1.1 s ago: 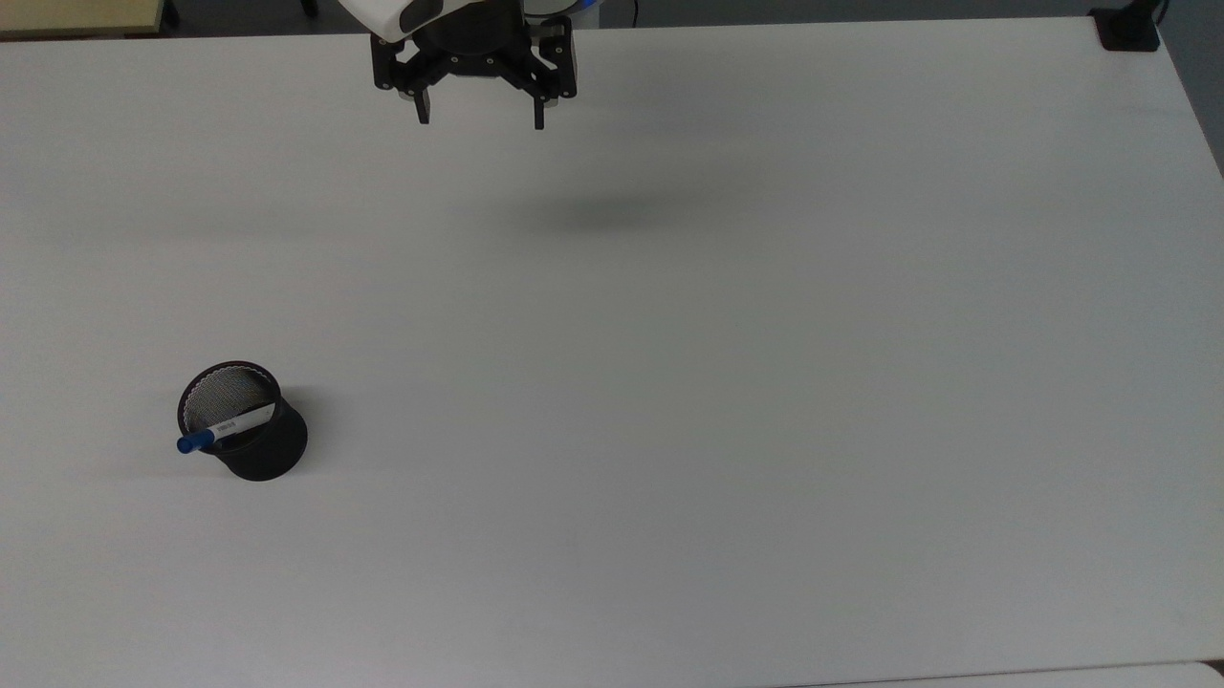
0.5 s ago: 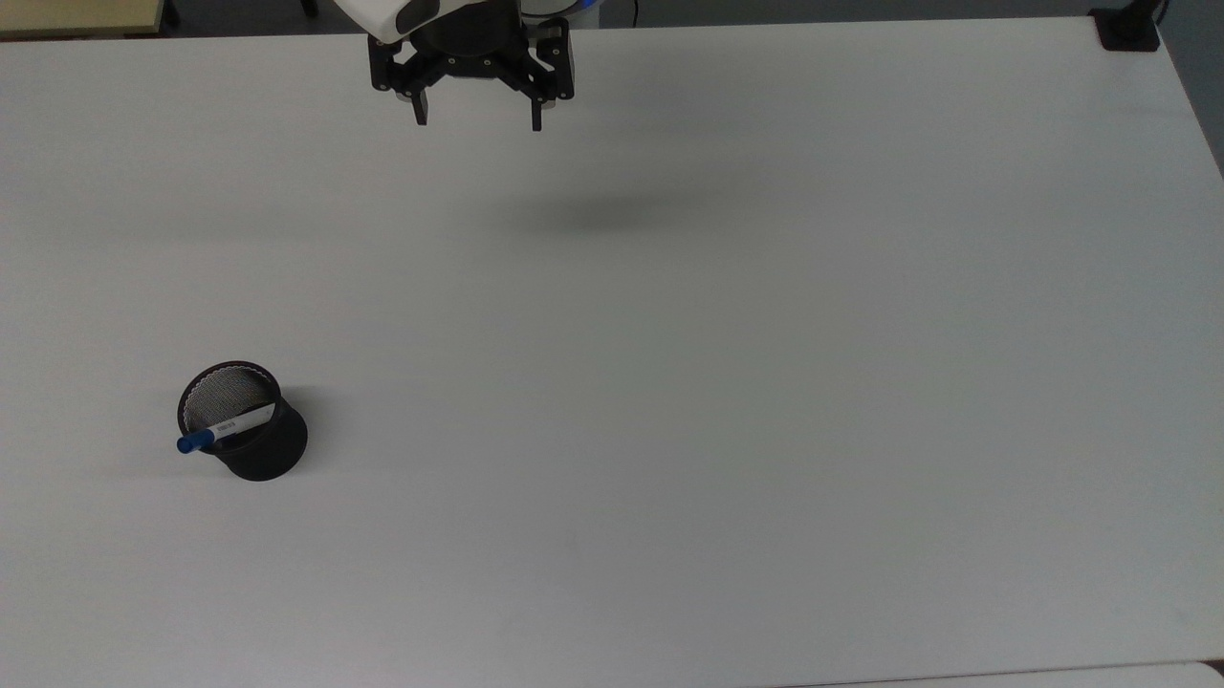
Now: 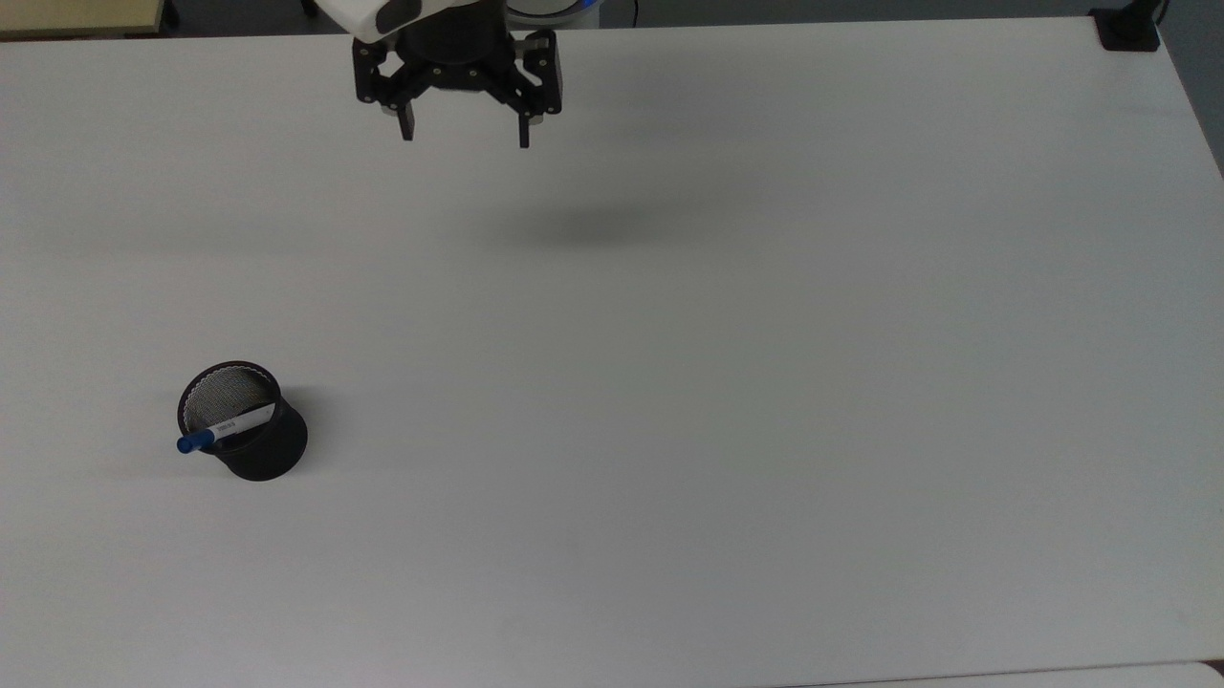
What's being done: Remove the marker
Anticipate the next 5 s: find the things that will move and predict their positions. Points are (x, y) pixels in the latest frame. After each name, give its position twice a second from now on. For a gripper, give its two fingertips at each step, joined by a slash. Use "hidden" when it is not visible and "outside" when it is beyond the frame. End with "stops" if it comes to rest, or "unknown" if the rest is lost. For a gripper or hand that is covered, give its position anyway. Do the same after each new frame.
white marker with blue cap: (229, 428) (229, 428) (229, 428) (229, 428) (229, 428) (223, 428) (212, 434) (173, 405) (227, 358) (356, 381) (401, 399)
gripper: (414, 129)/(521, 135) (288, 190)/(395, 207) (159, 259)/(261, 286) (136, 354)/(228, 387) (150, 415)/(229, 444) (177, 450)/(200, 458) (169, 458)/(187, 465) (111, 431)/(131, 438) (172, 388)/(193, 395) (331, 424)/(352, 427) (390, 450)/(410, 452)

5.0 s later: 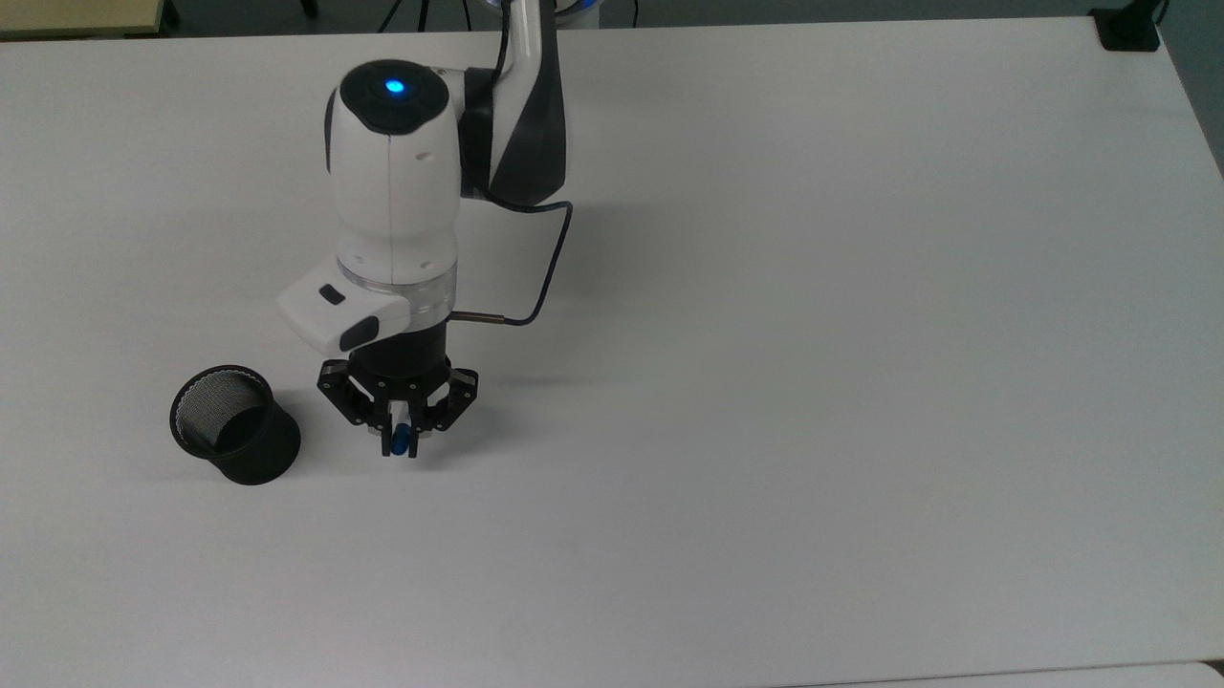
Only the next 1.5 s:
gripper: (390, 450)/(411, 452) (415, 446)/(493, 449) (486, 284)/(588, 290) (496, 100)/(602, 107)

